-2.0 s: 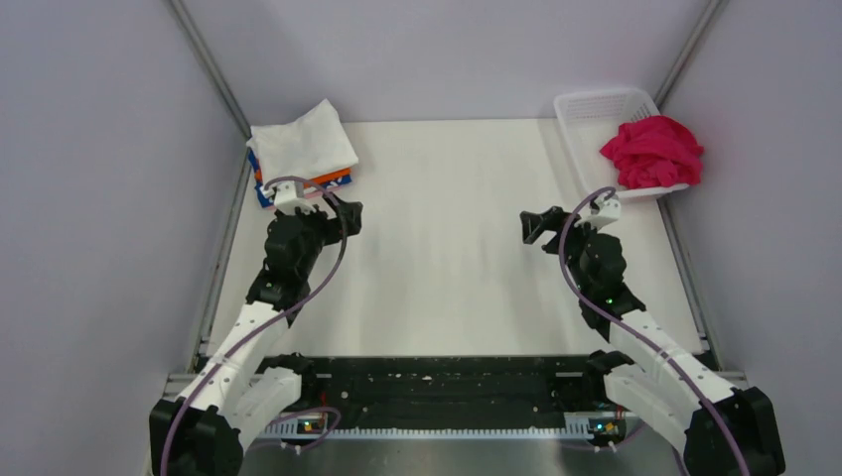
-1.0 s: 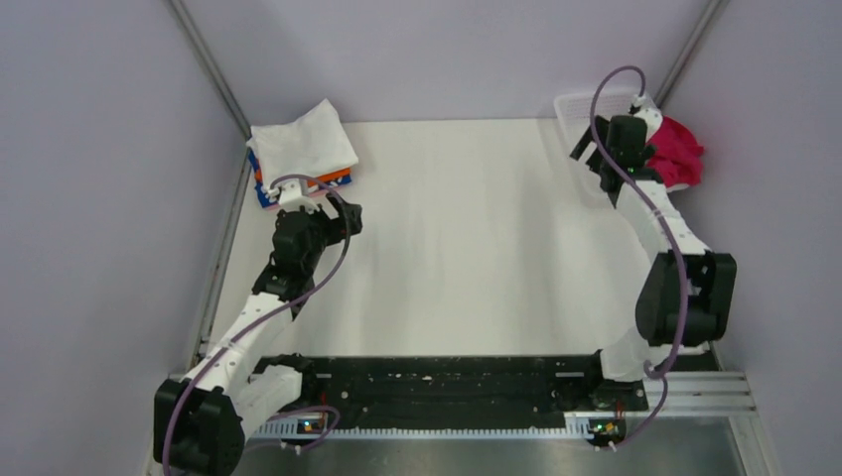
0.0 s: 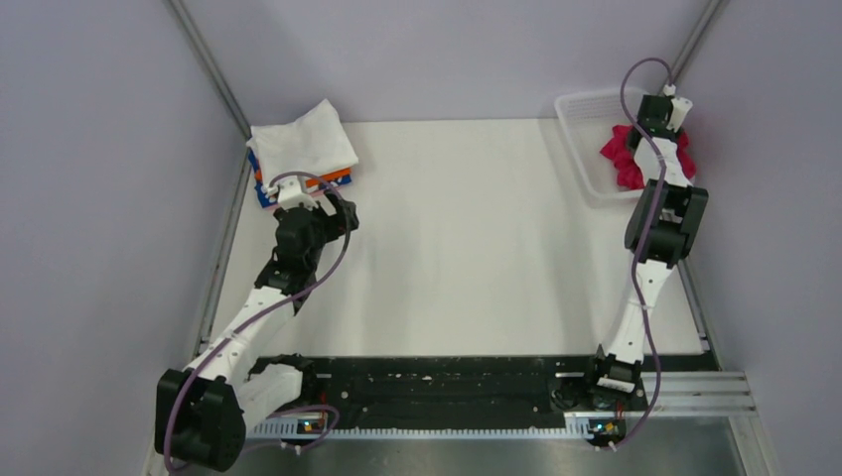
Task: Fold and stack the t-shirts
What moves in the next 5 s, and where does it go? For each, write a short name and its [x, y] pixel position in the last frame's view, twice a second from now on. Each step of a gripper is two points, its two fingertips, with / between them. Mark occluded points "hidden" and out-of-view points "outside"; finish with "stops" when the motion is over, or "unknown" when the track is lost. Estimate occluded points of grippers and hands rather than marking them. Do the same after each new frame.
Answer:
red t-shirt: [650, 155] [649, 155] [646, 145] [593, 102] [505, 143] [440, 235] [455, 268] [455, 268] [455, 268] [455, 268] [464, 261]
robot's left gripper: [318, 215]/[351, 202] [315, 214]/[348, 201] [314, 213]/[348, 200] [315, 213]/[348, 200] [316, 212]/[349, 199] [322, 215]/[354, 202] [358, 237]/[387, 226] [400, 268]/[420, 264] [405, 264]/[413, 262] [407, 252]/[407, 252] [383, 223]/[383, 223]
robot's right gripper: [646, 153]/[658, 158] [655, 157]/[655, 157] [671, 96]/[671, 96] [605, 45]/[605, 45] [494, 77]/[494, 77] [491, 151]/[499, 149] [514, 213]/[547, 220] [484, 282]/[515, 283] [467, 310]/[497, 305] [473, 324]/[475, 324] [509, 289]/[509, 289]

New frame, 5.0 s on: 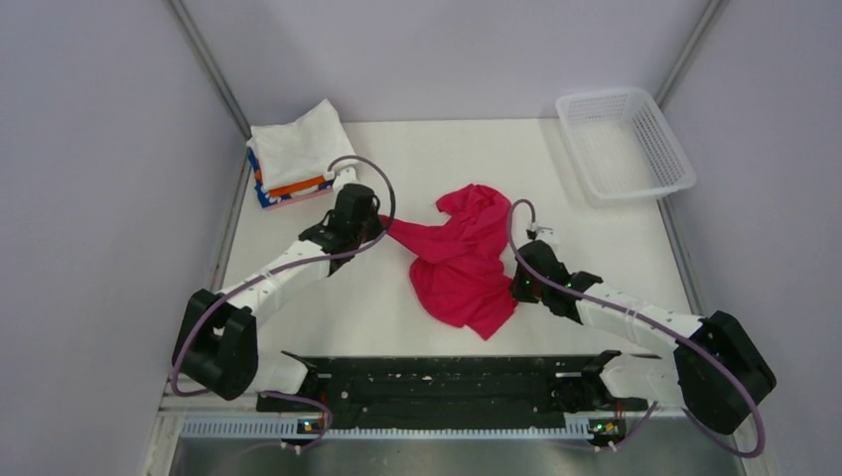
red t-shirt: [464, 260] [467, 225] [461, 192] [451, 219] [486, 235] [465, 240] [464, 244] [464, 245] [464, 236] [466, 217] [467, 214]
robot's left gripper: [379, 220]/[379, 220] [346, 189]/[346, 189] [314, 153]/[314, 153] [249, 171]/[249, 171] [263, 176]/[263, 176] [340, 165]/[343, 164] [339, 179]/[369, 161] [363, 233]/[391, 217] [356, 236]/[382, 216] [350, 226]/[374, 204] [319, 239]/[345, 214]
robot's right gripper: [513, 286]/[513, 286] [532, 202]/[532, 202] [553, 153]/[553, 153] [602, 141]/[602, 141] [611, 102]/[611, 102] [524, 128]/[526, 128] [502, 139]/[538, 134] [492, 225]/[524, 230] [490, 225]/[521, 233] [493, 193]/[525, 200] [520, 195]/[555, 204]

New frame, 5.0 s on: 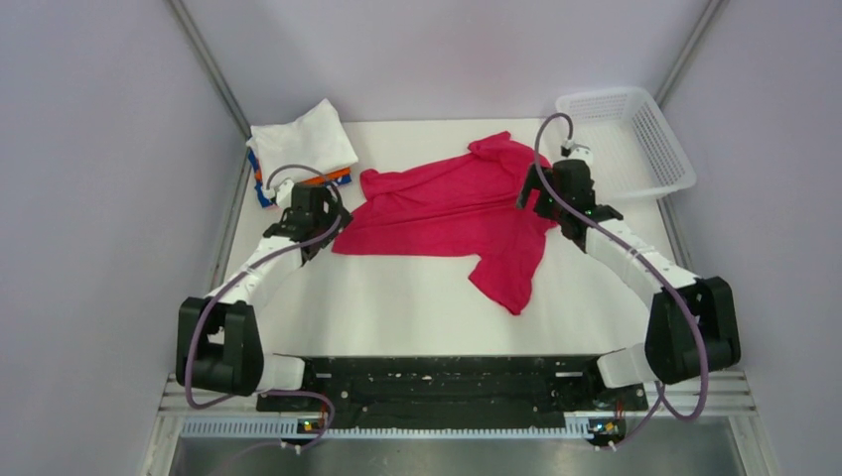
red t-shirt: [467, 214] [467, 214] [467, 214] [467, 214] [467, 215] [467, 217] [467, 217] [468, 207] [470, 195] [471, 212] [458, 264]
robot's left gripper: [319, 242]/[345, 217] [324, 255]/[341, 239] [326, 256]/[338, 245] [330, 252]/[339, 246] [336, 252]/[336, 252] [332, 255]/[332, 255] [331, 255]/[331, 255] [330, 244]/[330, 244] [319, 166]/[319, 166] [219, 125]/[219, 125] [210, 150]/[210, 150]
robot's right gripper: [522, 196]/[556, 205] [532, 219]/[566, 231] [538, 221]/[573, 234] [544, 223]/[580, 236] [534, 237]/[571, 248] [505, 305]/[527, 305] [505, 311]/[520, 311] [527, 290]/[527, 290] [568, 165]/[568, 165] [654, 104]/[654, 104] [688, 121]/[688, 121]

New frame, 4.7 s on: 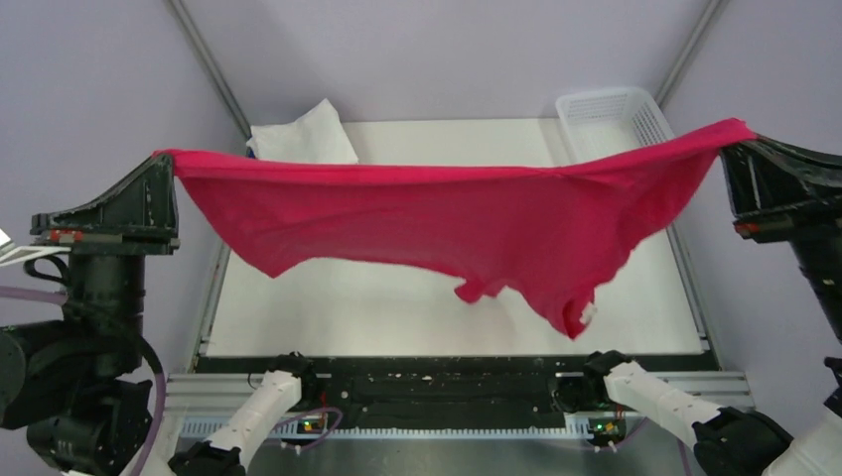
red t-shirt: [471, 220] [446, 302] [445, 301] [437, 284] [442, 245] [445, 237] [433, 242] [436, 235] stops
robot's left gripper: [166, 146]/[166, 146] [266, 159]/[266, 159] [321, 205]/[321, 205] [322, 182]/[322, 182] [283, 144]/[283, 144] [193, 133]/[193, 133] [224, 117]/[224, 117] [316, 150]/[316, 150] [329, 138]/[331, 137] [325, 140]/[356, 123] [338, 194]/[369, 177]
robot's right gripper: [719, 122]/[719, 122] [611, 132]/[611, 132] [525, 169]/[525, 169] [524, 161]/[524, 161] [583, 141]/[583, 141] [673, 160]/[673, 160] [659, 143]/[659, 143] [566, 148]/[566, 148] [536, 129]/[537, 129] [508, 135]/[542, 134] [469, 204]/[503, 204]

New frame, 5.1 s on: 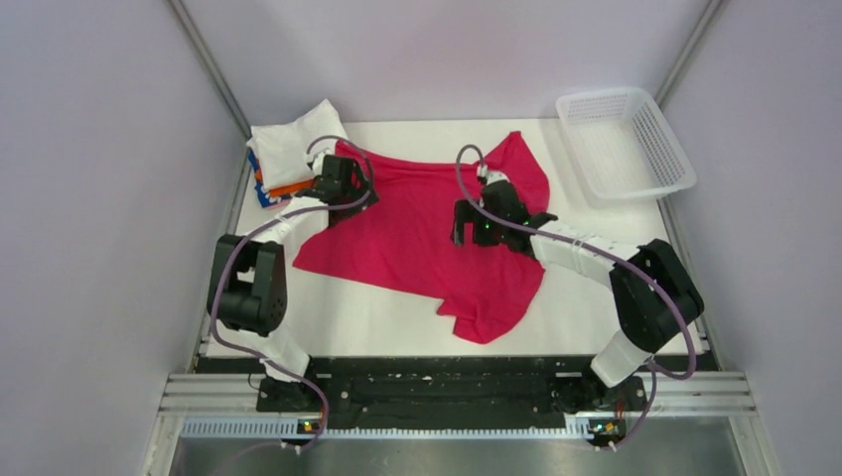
red t-shirt: [437, 231] [432, 240] [436, 265] [438, 277] [438, 277] [433, 277] stops
robot's left gripper: [341, 215]/[371, 197] [344, 251]/[372, 233] [338, 316]/[369, 295] [351, 265]/[382, 246] [351, 248]/[378, 227] [336, 245]/[361, 223] [331, 247]/[357, 225] [334, 247]/[360, 225] [331, 249]/[357, 227] [312, 248]/[339, 225] [311, 238]/[334, 213]
robot's right gripper: [454, 235]/[487, 234] [464, 265]/[497, 267] [478, 310]/[512, 308] [510, 251]/[544, 262] [509, 247]/[541, 260] [521, 237]/[551, 253] [514, 233]/[543, 248] [496, 231]/[523, 244] [516, 226]/[545, 243] [534, 227]/[567, 241] [494, 205]/[526, 211]

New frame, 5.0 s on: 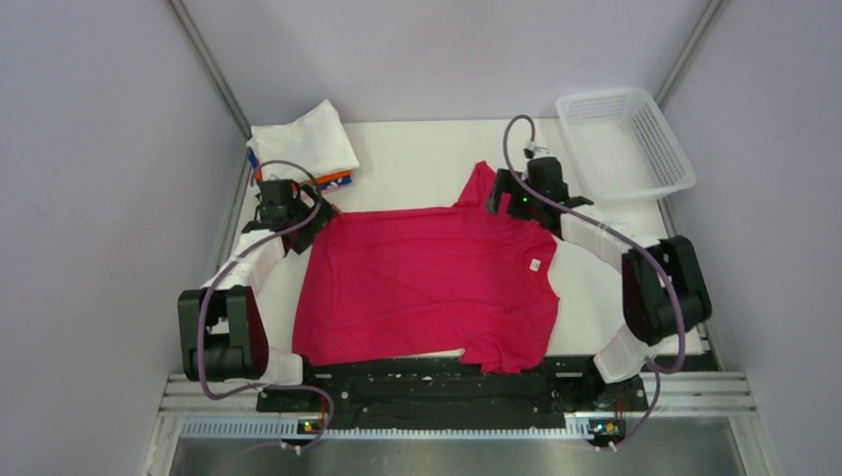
red t-shirt: [430, 279] [438, 279] [446, 278] [455, 276] [457, 276] [457, 276] [457, 276] [457, 270] [460, 251] [464, 244] [464, 243]
robot's left gripper: [315, 236]/[338, 211] [357, 232]/[383, 213] [371, 227]/[398, 210] [369, 235]/[397, 219] [367, 236]/[395, 221] [364, 236]/[393, 221] [367, 207]/[396, 192] [371, 190]/[399, 176] [366, 168]/[391, 151] [359, 157]/[385, 140] [373, 163]/[405, 151]
robot's right gripper: [488, 204]/[519, 209] [506, 219]/[537, 227] [525, 214]/[556, 226] [501, 195]/[529, 206] [471, 172]/[498, 182] [475, 169]/[505, 175] [510, 208]/[543, 215] [508, 194]/[540, 202] [505, 169]/[536, 178] [501, 154]/[530, 161] [501, 170]/[533, 175]

